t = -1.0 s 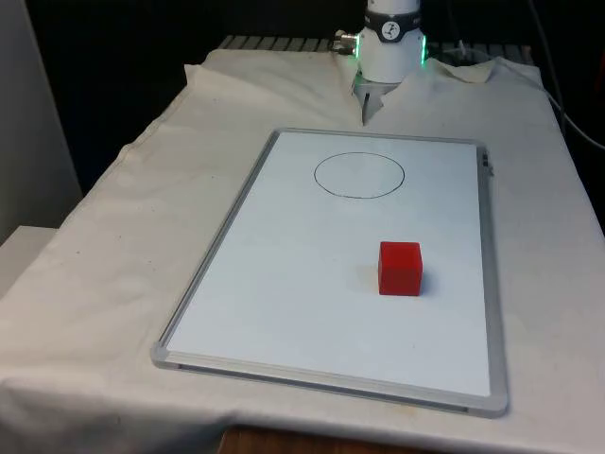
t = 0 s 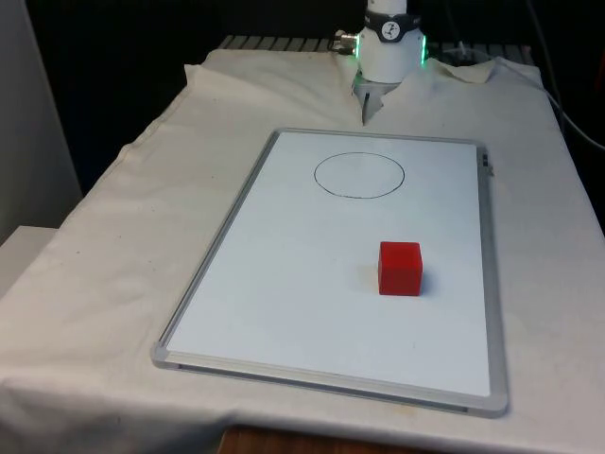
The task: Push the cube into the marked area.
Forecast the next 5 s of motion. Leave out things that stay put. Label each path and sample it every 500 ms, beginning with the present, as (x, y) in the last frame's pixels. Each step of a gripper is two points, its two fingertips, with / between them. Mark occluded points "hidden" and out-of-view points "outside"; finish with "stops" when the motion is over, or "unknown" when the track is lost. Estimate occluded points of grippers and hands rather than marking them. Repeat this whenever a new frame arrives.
red cube: (400, 269) (400, 269) (400, 269) (400, 269) (400, 269) (400, 268) (397, 262) (383, 252) (374, 242) (376, 232) (378, 221)
black robot gripper: outside (431, 82)/(438, 82) (430, 121)/(436, 121) (422, 186)/(429, 186) (414, 245)/(421, 245) (412, 282)/(418, 282) (413, 287)/(419, 287) (391, 283)/(397, 283) (370, 272)/(376, 272) (370, 258)/(375, 258) (375, 246)/(380, 246)

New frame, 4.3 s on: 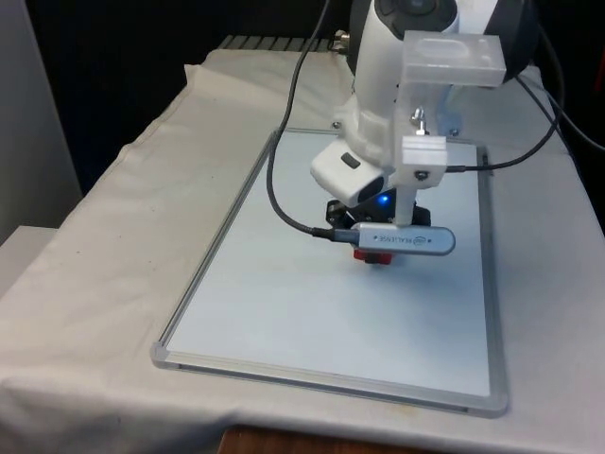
red cube: (374, 236) (377, 225) (380, 214) (383, 203) (381, 195) (380, 186) (378, 176) (376, 165) stops
black robot gripper: (368, 263)/(373, 263) (373, 251)/(378, 251) (378, 239)/(383, 239) (383, 227)/(389, 227) (385, 217)/(390, 217) (386, 207)/(392, 207) (387, 196)/(393, 196) (386, 184)/(391, 184) (387, 188)/(392, 188) (390, 193)/(395, 193) (400, 202)/(405, 202)

